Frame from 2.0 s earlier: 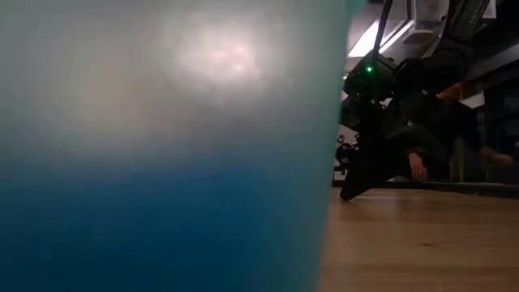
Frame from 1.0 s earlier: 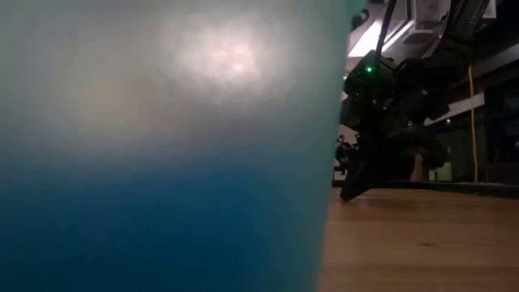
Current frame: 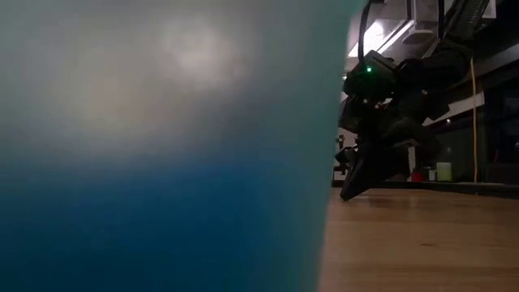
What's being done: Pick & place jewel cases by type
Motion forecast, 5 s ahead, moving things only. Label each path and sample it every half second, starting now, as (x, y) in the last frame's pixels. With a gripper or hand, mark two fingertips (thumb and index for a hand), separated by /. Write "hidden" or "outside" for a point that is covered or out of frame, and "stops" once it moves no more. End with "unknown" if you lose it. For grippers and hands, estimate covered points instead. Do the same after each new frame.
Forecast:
robot's left gripper: (248, 161)/(257, 160) (233, 156)/(243, 149) (223, 169)/(233, 161) (219, 183)/(230, 173) (227, 192)/(239, 181) (257, 192)/(269, 177) (307, 131)/(315, 112) (309, 131)/(316, 118) (291, 147)/(297, 137) (245, 167)/(261, 150) (255, 146)/(264, 134)
robot's right gripper: (347, 196)/(347, 196) (346, 199)/(346, 199) (355, 208)/(355, 208) stops

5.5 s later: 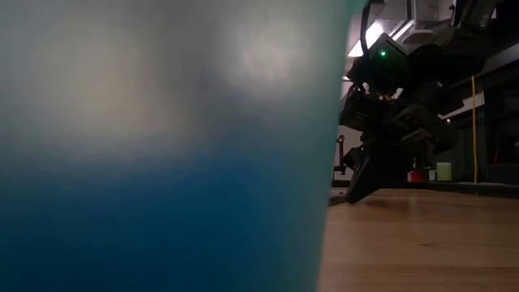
clear jewel case: (315, 197) (323, 198) (308, 198) (308, 198) (308, 198) (308, 198) (310, 198) (313, 198) (313, 198) (317, 198) (327, 197)
hand on the right: outside outside outside outside outside (384, 179)/(384, 184) (383, 179)/(383, 184) (384, 179)/(384, 184) (384, 179)/(384, 184) (367, 172)/(364, 177) (359, 168)/(355, 173)
robot's left gripper: (260, 166)/(260, 166) (253, 207)/(253, 207) (271, 160)/(271, 160) (275, 149)/(275, 149) (272, 151)/(272, 151) (273, 147)/(273, 147) (277, 114)/(277, 114) (253, 125)/(253, 124) (247, 128)/(247, 128) stops
robot's right gripper: (357, 206)/(356, 206) (361, 209)/(360, 209) (357, 206)/(356, 206) (349, 169)/(348, 169) (323, 155)/(322, 154) (329, 174)/(324, 173) (340, 196)/(336, 196) (327, 170)/(320, 172) (285, 163)/(277, 163) (268, 185)/(261, 185) (291, 193)/(289, 195)

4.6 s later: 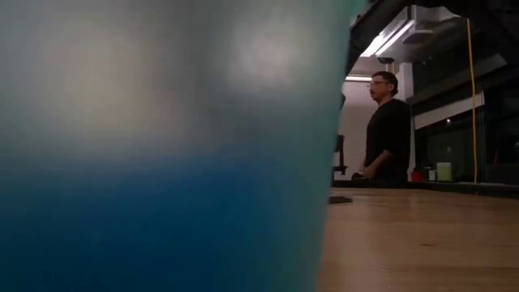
clear jewel case: (318, 198) (329, 196) (335, 197) (337, 197) (333, 197) (324, 197) (323, 197) hidden hidden hidden hidden
hand on the left: (362, 170)/(359, 174) (357, 168)/(354, 172) (361, 170)/(362, 174) outside outside (407, 176)/(405, 182) (406, 178)/(403, 183) (408, 179)/(404, 183) (403, 180)/(398, 183) (389, 165)/(381, 168) (379, 143)/(371, 147)
hand on the right: (363, 170)/(359, 175) (358, 167)/(354, 172) (398, 164)/(399, 169) (471, 166)/(474, 170) (514, 168)/(517, 172) (513, 166)/(517, 173) stops
robot's left gripper: (245, 128)/(245, 128) (246, 129)/(246, 129) (247, 130)/(247, 130) (246, 131)/(246, 131) (246, 127)/(246, 127) (238, 115)/(238, 115) (233, 114)/(233, 114) (220, 115)/(220, 115) (141, 143)/(141, 143) (110, 187)/(111, 187) (126, 193)/(127, 192)
robot's right gripper: (275, 189)/(268, 190) (290, 194)/(289, 195) (289, 154)/(289, 154) (388, 182)/(387, 182) (376, 191)/(376, 191) (306, 174)/(305, 174) (373, 200)/(373, 200) (273, 167)/(272, 167) (265, 164)/(264, 164) (271, 166)/(271, 166) (281, 173)/(281, 173)

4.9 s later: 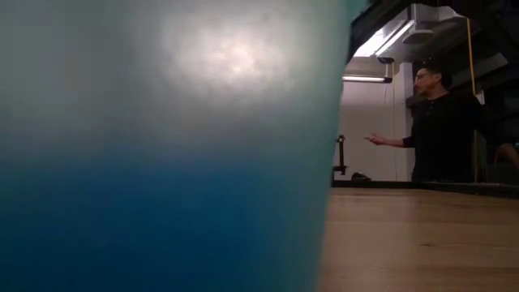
clear jewel case: hidden hidden hidden hidden hidden (328, 167) (323, 156) hidden hidden hidden hidden
hand on the left: (373, 135)/(364, 138) (405, 178)/(398, 182) (405, 178)/(401, 182) (407, 178)/(404, 182) (407, 178)/(403, 182) (405, 178)/(402, 182) (408, 178)/(405, 182) (410, 176)/(407, 181) (406, 175)/(403, 181) (401, 171)/(397, 176) (388, 152)/(382, 157)
hand on the right: (513, 163)/(517, 170) (513, 163)/(517, 170) (513, 161)/(517, 166) (514, 149)/(517, 154) (514, 148)/(517, 153) (514, 148)/(517, 153) (514, 148)/(517, 153) (514, 148)/(517, 153) outside outside outside
robot's left gripper: (117, 195)/(118, 195) (173, 187)/(174, 187) (196, 188)/(197, 188) (196, 189)/(197, 189) (196, 189)/(196, 189) (203, 184)/(204, 184) (203, 185)/(204, 184) (202, 184)/(203, 184) (203, 176)/(204, 176) (200, 161)/(208, 152) (185, 176)/(207, 159)
robot's right gripper: (277, 168)/(276, 168) (290, 182)/(289, 182) (296, 179)/(295, 179) (304, 170)/(304, 170) (321, 199)/(320, 198) (311, 171)/(310, 171) (296, 145)/(295, 145) (299, 124)/(299, 124) (329, 165)/(329, 165) (331, 194)/(326, 192) (318, 194)/(312, 192)

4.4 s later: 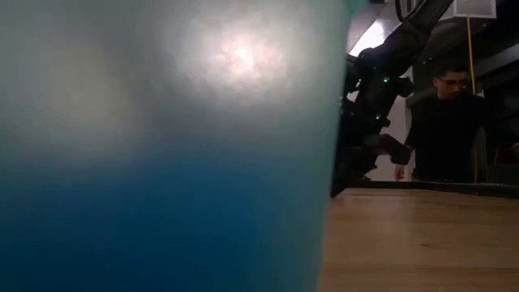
hand on the left: (403, 174)/(400, 180) (391, 156)/(385, 161) (379, 138)/(370, 142) (373, 130)/(363, 135) (372, 139)/(365, 141) (369, 127)/(361, 127) (372, 134)/(365, 135) (376, 141)/(369, 144) (378, 155)/(372, 157) (380, 172)/(374, 175) (377, 177)/(372, 180)
hand on the right: outside outside (515, 151)/(517, 157) (514, 170)/(517, 177) (514, 170)/(517, 177) (512, 148)/(517, 154) (454, 137)/(455, 142) (395, 126)/(392, 130) (380, 139)/(374, 142) (392, 168)/(387, 172) (397, 179)/(395, 184)
robot's left gripper: (201, 160)/(206, 155) (186, 174)/(207, 157) (188, 189)/(211, 173) (193, 191)/(216, 174) (199, 188)/(222, 170) (206, 196)/(229, 178) (214, 195)/(236, 175) (217, 182)/(238, 162) (224, 156)/(243, 134) (236, 130)/(251, 109) (235, 131)/(246, 118)
robot's right gripper: (334, 193)/(330, 192) (320, 193)/(314, 190) (312, 191)/(306, 189) (309, 195)/(305, 193) (304, 193)/(304, 193) (302, 192)/(302, 192) (305, 199)/(305, 199) stops

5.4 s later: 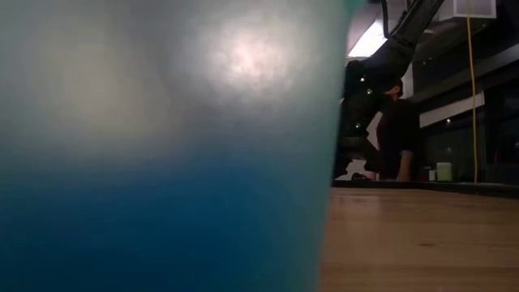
hand on the left: (372, 175)/(367, 178) (352, 174)/(348, 180) (386, 172)/(383, 179) (392, 173)/(388, 180) (397, 174)/(394, 181) (401, 175)/(398, 182) (401, 175)/(398, 182) (401, 175)/(398, 182) (398, 176)/(395, 182) (392, 177)/(389, 182) (386, 177)/(383, 182)
hand on the right: (398, 179)/(397, 184) (362, 170)/(358, 174) (394, 171)/(393, 178) (437, 172)/(438, 178) (479, 173)/(482, 178) (512, 175)/(517, 179) (507, 179)/(517, 182) (507, 180)/(517, 182) (505, 171)/(514, 172) (503, 157)/(510, 156) (501, 142)/(506, 139)
robot's left gripper: (244, 146)/(253, 136) (248, 142)/(249, 140) (248, 110)/(249, 108) (243, 27)/(244, 26) outside outside outside outside outside outside outside
robot's right gripper: (305, 200)/(305, 199) (307, 201)/(306, 201) (320, 180)/(320, 180) (337, 125)/(337, 125) (329, 85)/(329, 85) stops

